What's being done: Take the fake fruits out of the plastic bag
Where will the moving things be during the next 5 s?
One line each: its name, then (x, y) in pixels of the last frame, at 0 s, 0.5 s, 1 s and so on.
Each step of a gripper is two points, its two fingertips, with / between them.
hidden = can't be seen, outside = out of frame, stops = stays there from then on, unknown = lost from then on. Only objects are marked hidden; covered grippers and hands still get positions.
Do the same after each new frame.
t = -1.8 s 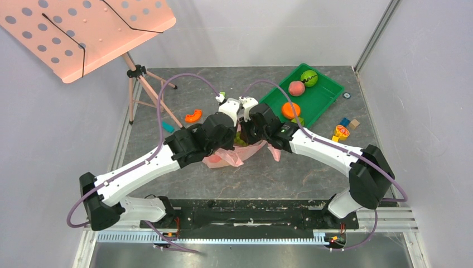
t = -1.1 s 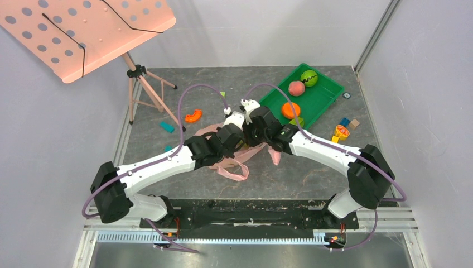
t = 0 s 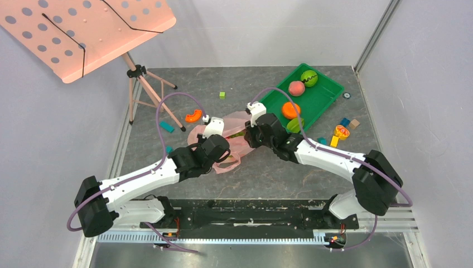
robot's left gripper: (210, 145)/(210, 145) (220, 139)/(220, 139) (219, 145)/(219, 145) (213, 146)/(213, 146) (222, 145)/(222, 145) (230, 146)/(230, 146) (219, 160)/(219, 160) stops
robot's right gripper: (245, 137)/(248, 136) (231, 137)/(234, 135) (225, 132)/(230, 130) (235, 155)/(238, 153) (237, 167)/(241, 164) (236, 166)/(239, 164) (235, 165)/(241, 162) (223, 155)/(233, 149) (218, 153)/(234, 147) (215, 150)/(231, 148) (218, 149)/(229, 147)

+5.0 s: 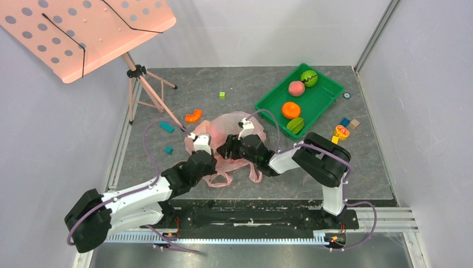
robot's left gripper: (216, 159)/(216, 159) (213, 156)/(213, 156) (204, 146)/(204, 146) (206, 142)/(206, 142) (202, 145)/(202, 145) (197, 153)/(197, 153) (199, 154)/(199, 154) (199, 153)/(199, 153) (200, 153)/(200, 153) stops
robot's right gripper: (218, 149)/(228, 147) (229, 151)/(236, 149) (230, 151)/(238, 148) (220, 146)/(232, 142) (213, 145)/(229, 140) (211, 145)/(227, 141) (213, 147)/(225, 143) (220, 146)/(228, 143) (220, 144)/(225, 142) (218, 145)/(224, 143) (223, 147)/(226, 146)

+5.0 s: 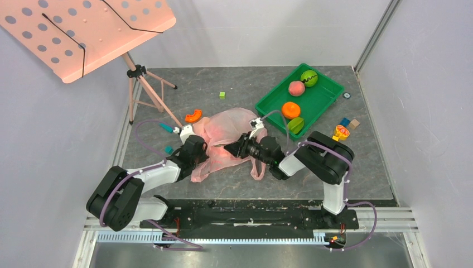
robot's right gripper: (224, 146)/(227, 145) (232, 147)/(236, 146) (229, 148)/(236, 144) (225, 165)/(237, 152) (220, 163)/(232, 149) (216, 163)/(229, 149) (208, 159)/(221, 146) (207, 164)/(220, 151) (210, 162)/(220, 152) (217, 157)/(228, 147) (220, 156)/(231, 147)

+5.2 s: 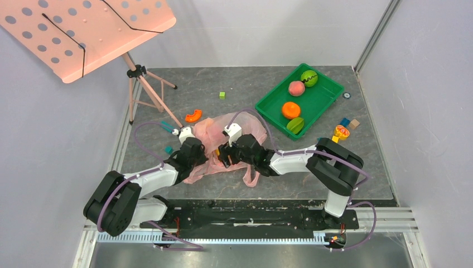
yellow oblong fake fruit: (221, 155) (220, 154) (221, 152) (225, 150) (232, 147) (246, 135) (259, 123) (270, 113) (273, 108) (274, 110) (275, 114)
robot's left gripper: (204, 154)/(204, 154) (204, 154)/(204, 154) (204, 154)/(204, 154) (204, 154)/(204, 154) (203, 154)/(203, 154) (203, 153)/(203, 153) (200, 148)/(200, 148) (189, 147)/(207, 141) stops
robot's right gripper: (219, 156)/(230, 147) (215, 158)/(226, 149) (218, 156)/(226, 150) (222, 150)/(229, 144) (230, 160)/(237, 153) (233, 167)/(238, 159) (242, 142)/(250, 135) (269, 121)/(279, 118) (270, 108)/(279, 106) (272, 111)/(281, 108) (269, 114)/(284, 108)

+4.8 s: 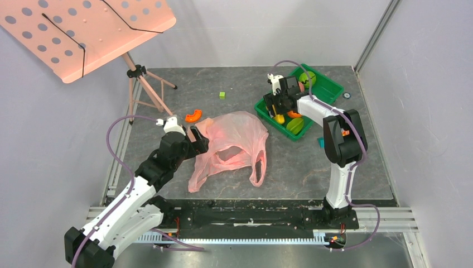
red fake apple: (217, 136) (217, 136) hidden hidden hidden hidden hidden (223, 141) stops
robot's left gripper: (189, 145)/(207, 139) (196, 141)/(215, 139) (207, 136)/(224, 149) (219, 136)/(231, 152) (224, 130)/(225, 131) (229, 120)/(229, 120) (233, 122)/(233, 122) (234, 122)/(234, 122) (233, 124)/(233, 124) (232, 128)/(232, 128) (231, 133)/(231, 133)
robot's right gripper: (269, 114)/(283, 109) (273, 109)/(292, 102) (278, 113)/(297, 107) (279, 117)/(298, 111) (282, 120)/(301, 113) (274, 135)/(284, 127) (248, 153)/(249, 152) (237, 157)/(237, 157) (258, 145)/(258, 145) (261, 145)/(262, 145) (237, 151)/(238, 150)

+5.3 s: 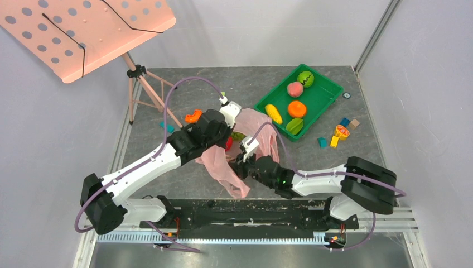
pink plastic bag: (238, 148) (232, 151) (231, 152) (231, 151) (231, 152) (230, 152) (227, 151) (225, 150) (234, 152) (238, 153) (240, 153)
red fake apple: (225, 142) (222, 144) (222, 144) (222, 145) (222, 146) (222, 146) (221, 144) hidden (234, 148) (237, 149) (239, 148)
pale orange fake fruit: hidden hidden hidden hidden (197, 156) (197, 158) (197, 160) (196, 161) (204, 166) (208, 167) (208, 167)
robot's left gripper: (229, 133)/(229, 133) (222, 135)/(222, 135) (221, 140)/(221, 140) (221, 140)/(221, 140) (220, 140)/(220, 140) (223, 143)/(223, 143) (219, 142)/(219, 142) (221, 144)/(221, 144) (225, 146)/(225, 146) (224, 146)/(224, 146) (221, 145)/(221, 145)
robot's right gripper: (228, 162)/(228, 162) (223, 186)/(224, 185) (228, 160)/(229, 159) (228, 169)/(228, 169) (225, 171)/(235, 164) (219, 153)/(236, 145) (210, 150)/(227, 143) (208, 149)/(224, 144) (215, 150)/(229, 145) (226, 154)/(240, 148) (231, 154)/(244, 147)

